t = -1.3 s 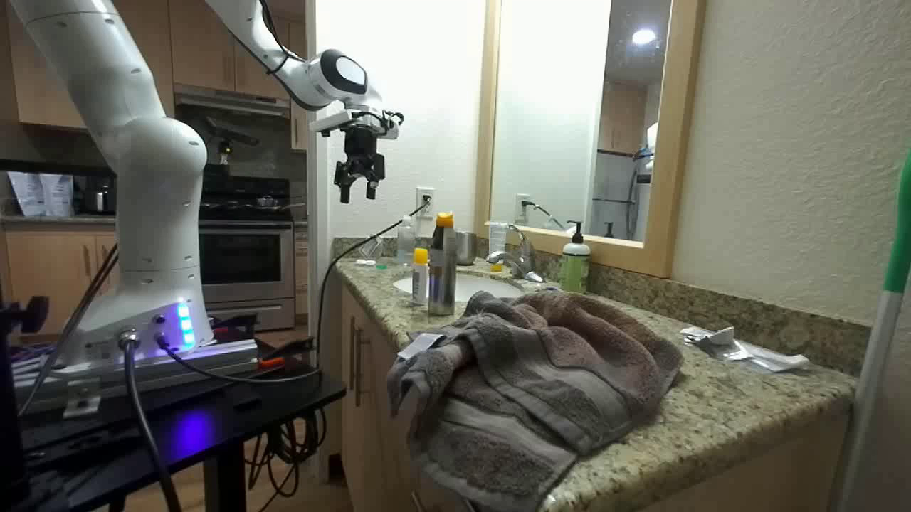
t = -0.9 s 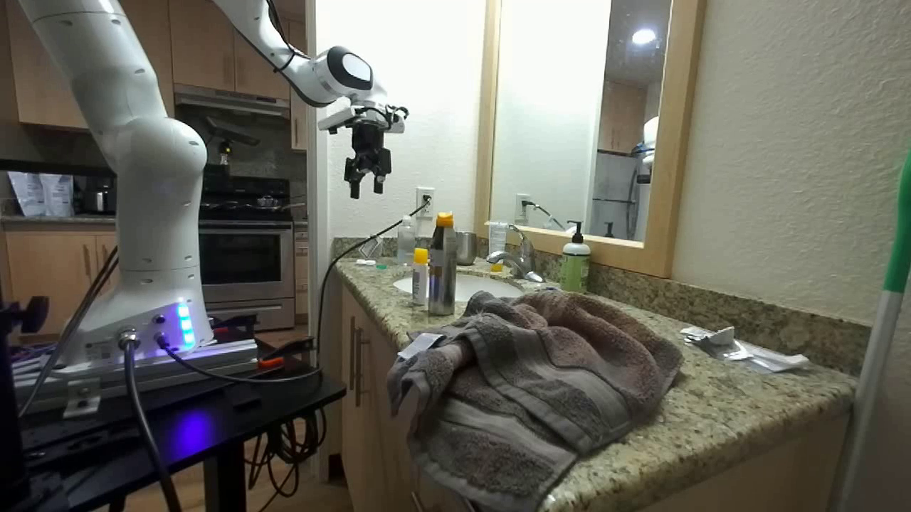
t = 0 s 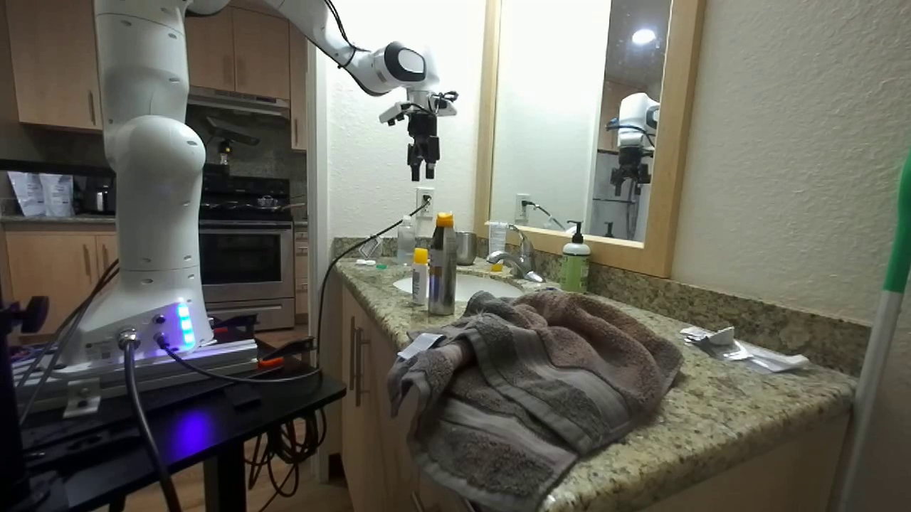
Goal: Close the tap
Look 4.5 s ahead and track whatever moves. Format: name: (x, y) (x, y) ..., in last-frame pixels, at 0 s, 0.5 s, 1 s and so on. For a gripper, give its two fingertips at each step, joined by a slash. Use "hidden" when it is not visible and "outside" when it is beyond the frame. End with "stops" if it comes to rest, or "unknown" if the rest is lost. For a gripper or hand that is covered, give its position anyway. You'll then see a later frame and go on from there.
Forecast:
black two-finger gripper: (416, 181)/(430, 179) (444, 192)/(456, 192) (465, 206)/(475, 206) (483, 226)/(491, 225) (490, 230)/(497, 229) (499, 227)/(502, 225) (507, 223)/(506, 221) stops

